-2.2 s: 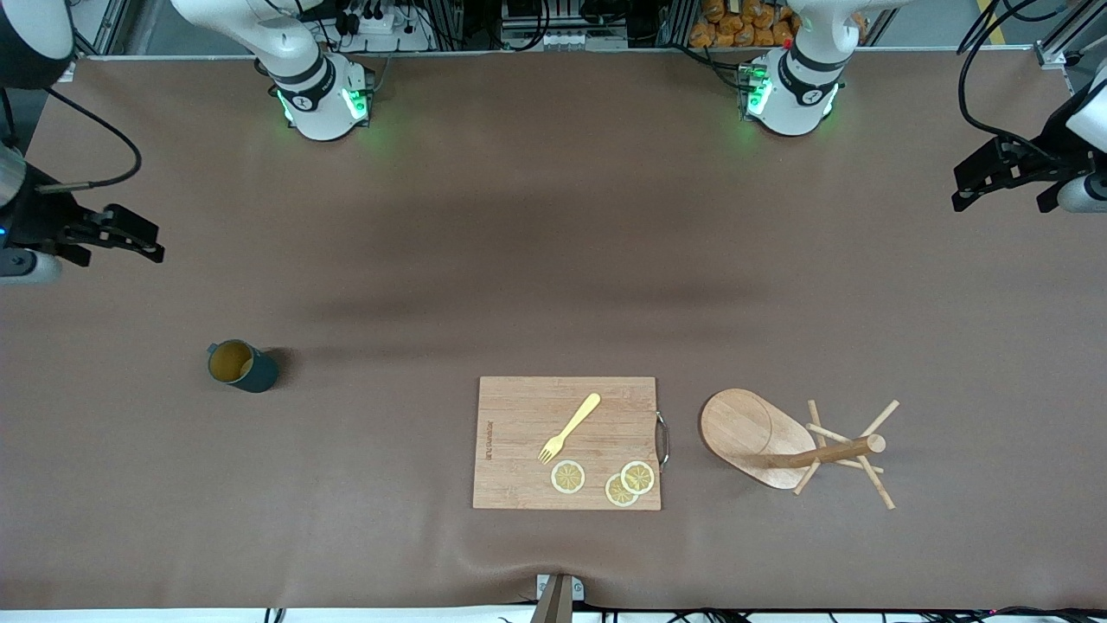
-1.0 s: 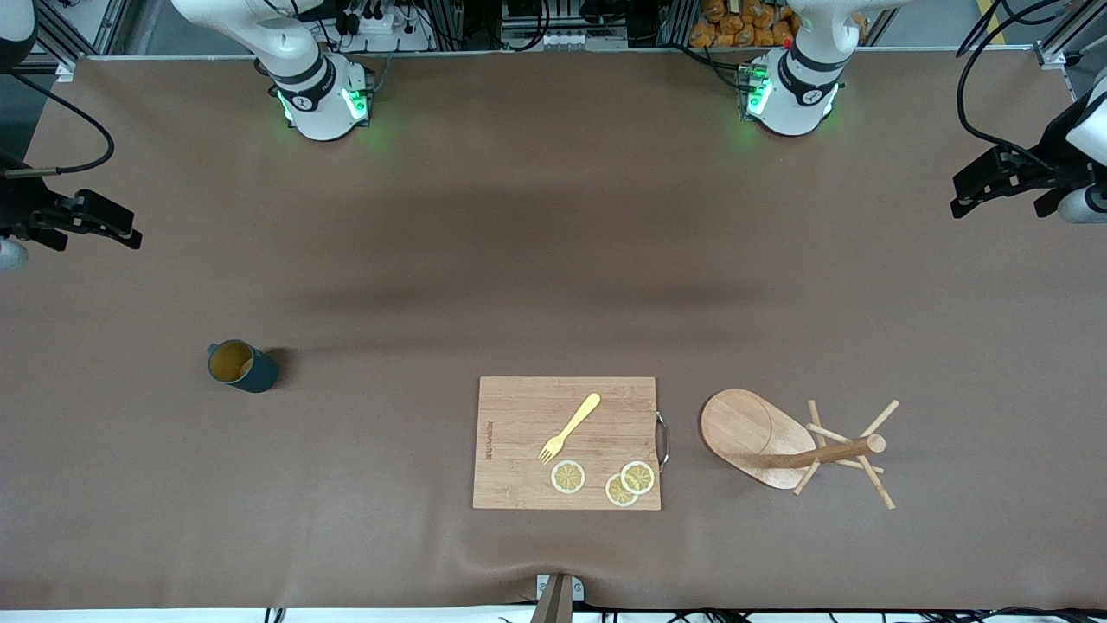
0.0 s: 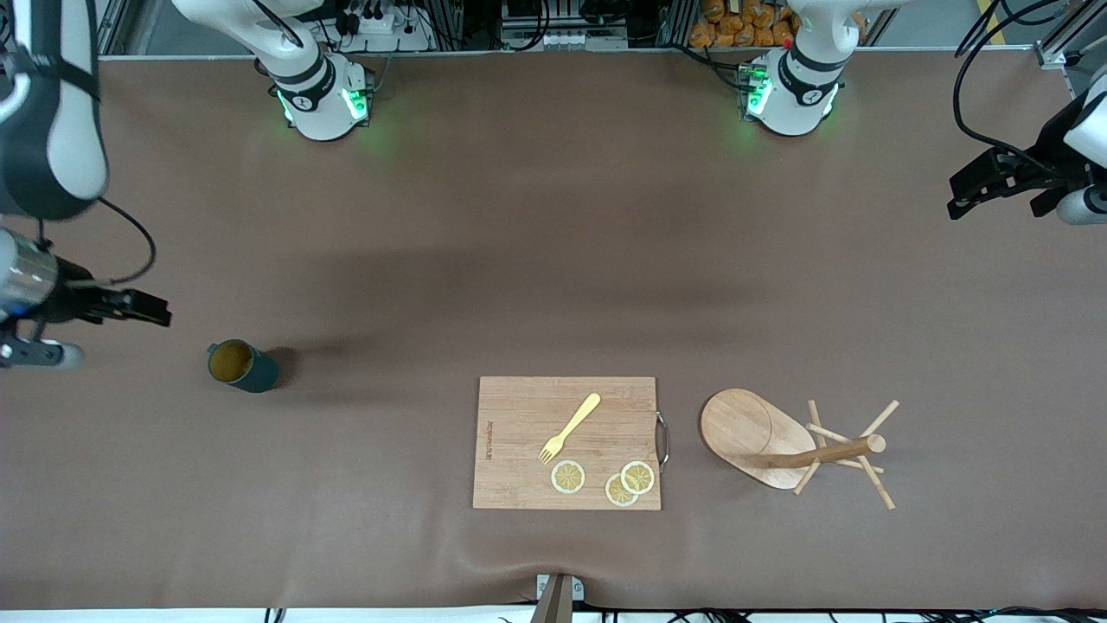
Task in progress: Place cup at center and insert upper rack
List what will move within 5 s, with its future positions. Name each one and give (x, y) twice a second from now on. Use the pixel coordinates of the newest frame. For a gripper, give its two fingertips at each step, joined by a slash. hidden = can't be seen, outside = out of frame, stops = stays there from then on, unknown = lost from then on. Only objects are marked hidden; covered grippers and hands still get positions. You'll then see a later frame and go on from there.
dark teal mug: (244, 365) (244, 365) (244, 365) (244, 365) (242, 368) (251, 361) (314, 318) (435, 251) (533, 213) (573, 211) (576, 217)
robot's left gripper: (953, 214)/(1030, 211) (941, 219)/(1016, 218) (936, 231)/(1011, 230) (915, 248)/(987, 249) stops
robot's right gripper: (105, 318)/(166, 320) (187, 362)/(236, 366) (220, 363)/(265, 372) (239, 362)/(271, 370) (254, 367)/(256, 367) (258, 366)/(261, 367) (305, 316)/(308, 317) (459, 244)/(462, 245) (559, 203)/(561, 204) (593, 207)/(595, 208) (593, 214)/(595, 215)

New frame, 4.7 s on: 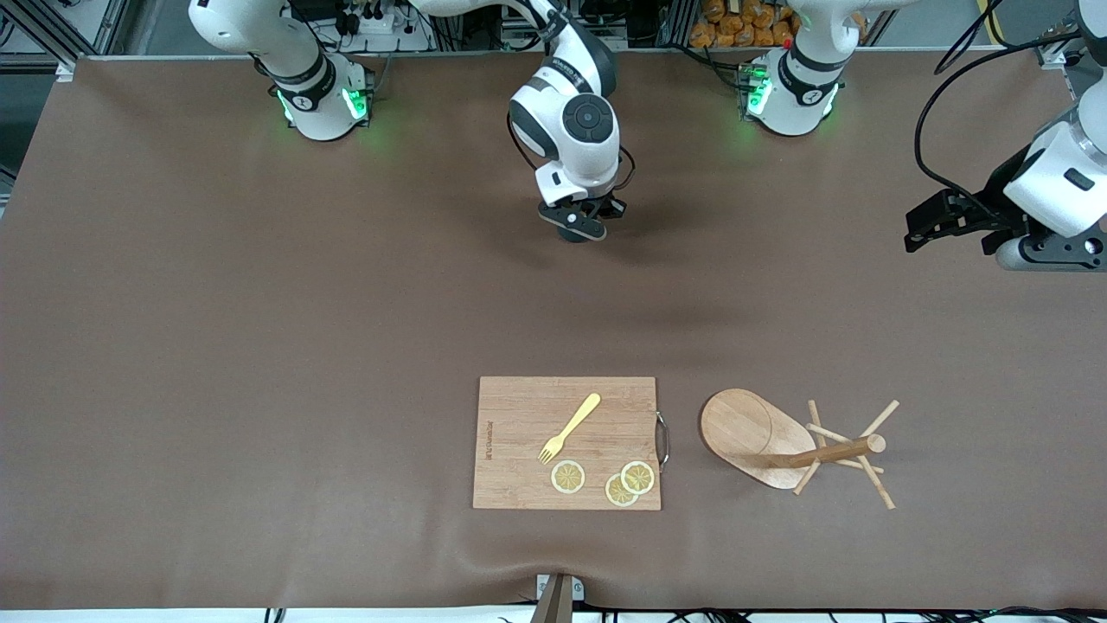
robot's left gripper: (909, 246)/(981, 248) (909, 247)/(980, 248) (910, 247)/(981, 248) (908, 245)/(980, 247) (882, 239)/(954, 241) (830, 231)/(899, 226) (755, 211)/(823, 202) (671, 186)/(735, 173) (594, 170)/(652, 149) (538, 165)/(584, 138) (520, 167)/(555, 137)
robot's right gripper: (591, 214)/(593, 215) (593, 215)/(594, 216) (584, 213)/(603, 221) (573, 215)/(614, 232) (469, 257)/(517, 274) (280, 285)/(337, 294) (204, 253)/(265, 257) (139, 238)/(205, 239) (109, 233)/(174, 234) (83, 223)/(149, 225) (84, 214)/(146, 214)

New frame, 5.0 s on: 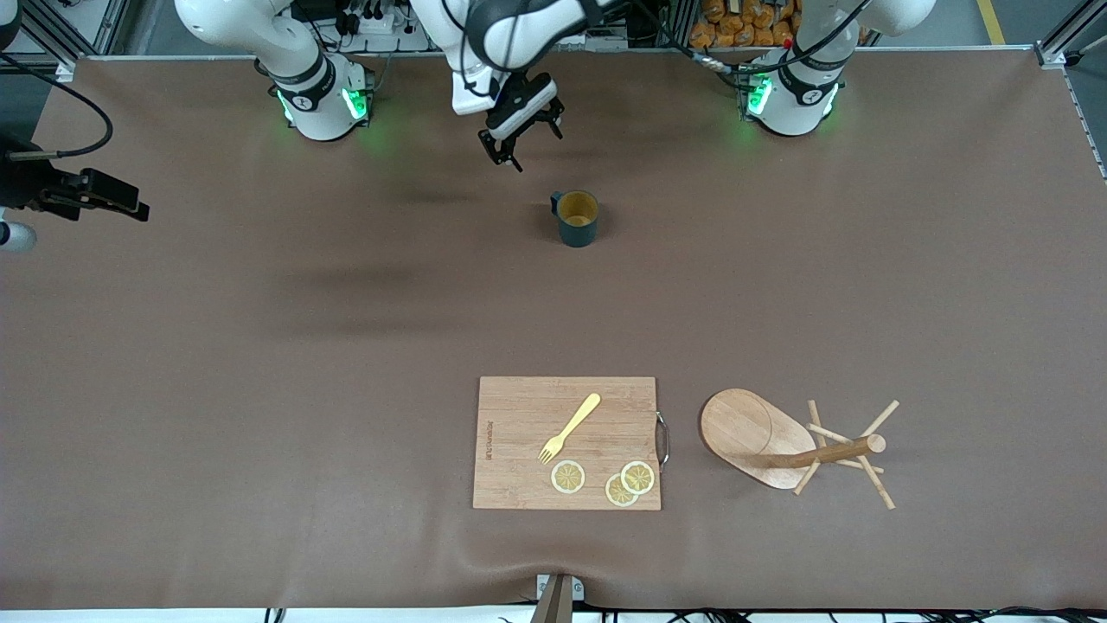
dark teal mug: (576, 218) (576, 218) (576, 218) (576, 218) (576, 218) (574, 219) (569, 221) (570, 223) (589, 222) (643, 240) (709, 259)
robot's left gripper: (520, 166)/(556, 136) (526, 193)/(558, 165) (533, 196)/(559, 171) (544, 202)/(565, 179) (553, 206)/(569, 187) (558, 210)/(568, 198) (557, 211)/(563, 204) (544, 212)/(550, 205) (560, 208)/(567, 199) (603, 220)/(609, 209) (702, 245)/(709, 234)
robot's right gripper: (82, 214)/(145, 214) (95, 215)/(159, 212) (94, 211)/(161, 209) (103, 221)/(168, 220) (108, 223)/(174, 221) stops

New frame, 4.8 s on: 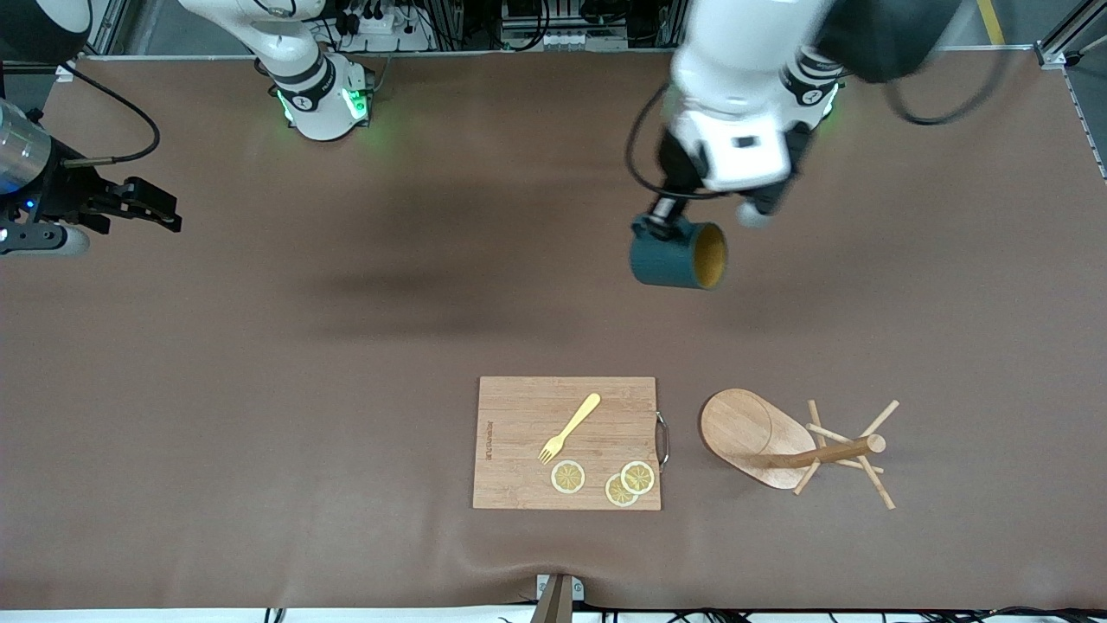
dark teal mug: (678, 253) (758, 270) (805, 297) (825, 336) (831, 386) (811, 400) (789, 412) (799, 419) (807, 423) (812, 428) (813, 432)
robot's left gripper: (657, 234)/(664, 223) (754, 256)/(761, 246) (824, 267)/(830, 258) (845, 323)/(846, 312) (858, 373)/(854, 361) (833, 400)/(829, 387) (809, 401)/(806, 389) (819, 409)/(816, 396) (832, 415)/(828, 402) (831, 421)/(827, 408) (839, 424)/(835, 411)
robot's right gripper: (111, 227)/(177, 225) (115, 219)/(180, 217) (112, 217)/(178, 215) (109, 215)/(175, 214) (104, 214)/(170, 213) (100, 211)/(165, 210) (101, 209)/(166, 208) (102, 207)/(167, 206) (103, 206)/(167, 205) (102, 207)/(167, 206) (96, 217)/(161, 216)

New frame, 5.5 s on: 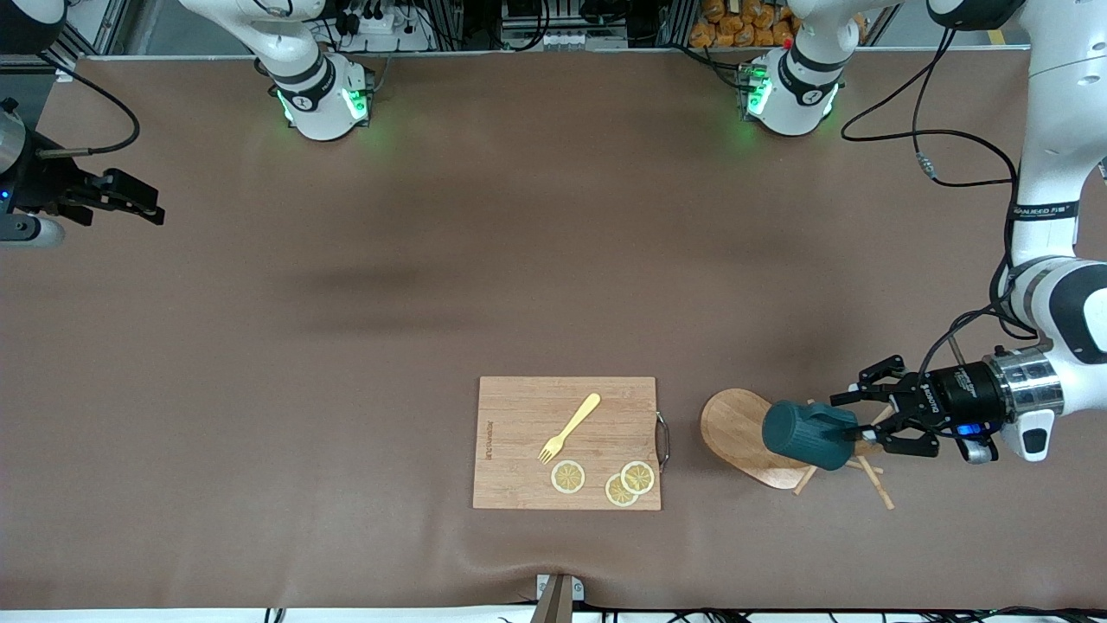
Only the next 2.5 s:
robot's left gripper: (842, 434)/(832, 405) (897, 443)/(869, 378) (924, 388)/(904, 323) (888, 280)/(906, 231) (906, 237)/(959, 203) (959, 236)/(1023, 211)

